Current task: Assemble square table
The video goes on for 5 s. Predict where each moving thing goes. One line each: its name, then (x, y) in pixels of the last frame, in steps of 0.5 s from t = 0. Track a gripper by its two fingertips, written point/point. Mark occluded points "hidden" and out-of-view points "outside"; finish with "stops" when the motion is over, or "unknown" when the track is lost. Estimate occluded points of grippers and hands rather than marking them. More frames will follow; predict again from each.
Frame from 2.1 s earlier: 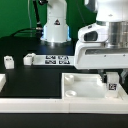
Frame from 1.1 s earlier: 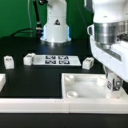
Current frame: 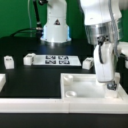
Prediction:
gripper: (113, 79)/(112, 86) (110, 64)/(110, 73) (110, 59)/(110, 67) (106, 57)/(110, 64) (102, 55)/(112, 61) (94, 61)/(110, 64) (88, 63)/(106, 64) (80, 60)/(96, 61) (79, 62)/(94, 64) (80, 64)/(95, 66) (79, 63)/(93, 66)

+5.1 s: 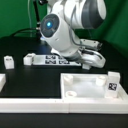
white table leg with tags: (88, 63) (87, 63) (87, 63) (83, 57) (84, 53) (81, 51) (79, 49) (82, 53) (77, 59) (73, 61) (71, 72)
gripper: (79, 63)/(93, 66) (83, 64)/(91, 66) (84, 64)/(90, 65) (78, 58)/(85, 59) (80, 53)/(87, 54) (73, 42)/(82, 41) (74, 44)/(84, 43) (78, 47)/(88, 47) (69, 50)/(80, 51) (68, 53)/(80, 53) (63, 63)/(75, 63)

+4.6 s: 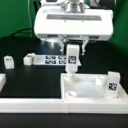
white table leg with tags: (72, 61) (71, 75) (72, 80) (72, 82) (71, 82) (71, 83) (71, 83) (71, 83) (71, 83) (72, 83) (73, 83)
gripper: (66, 54)/(78, 54) (64, 65)/(76, 66) (68, 72)/(79, 73) (67, 76)/(78, 76) (66, 76)/(77, 76) (59, 75)/(83, 77) (58, 75)/(82, 77) (59, 68)/(84, 67) (62, 78)/(87, 76) (64, 79)/(85, 78) (68, 78)/(79, 80)

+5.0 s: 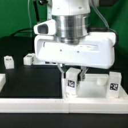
gripper: (68, 78)/(79, 80) (71, 77)/(75, 81) (71, 76)/(77, 81) (65, 76)/(84, 80) (63, 79)/(87, 79) (68, 79)/(79, 80) (73, 78)/(77, 82) (72, 77)/(75, 83) (63, 78)/(82, 83) (62, 80)/(86, 79) (67, 80)/(79, 80)

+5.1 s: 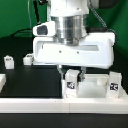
gripper: (67, 80)/(78, 81) (72, 78)/(76, 82) (74, 78)/(75, 83) (66, 78)/(83, 84) (59, 81)/(83, 80) (65, 80)/(76, 81) (68, 79)/(76, 82) (74, 79)/(74, 84) (71, 78)/(80, 84) (65, 79)/(83, 83) (61, 80)/(81, 81)

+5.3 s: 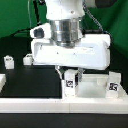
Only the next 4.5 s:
gripper: (66, 80)/(76, 81) (68, 79)/(75, 82) (73, 79)/(72, 84) (67, 78)/(78, 86) (63, 80)/(82, 84) (60, 81)/(82, 83) (66, 81)/(75, 83) (69, 80)/(71, 85) (71, 80)/(68, 85) (73, 78)/(66, 87)

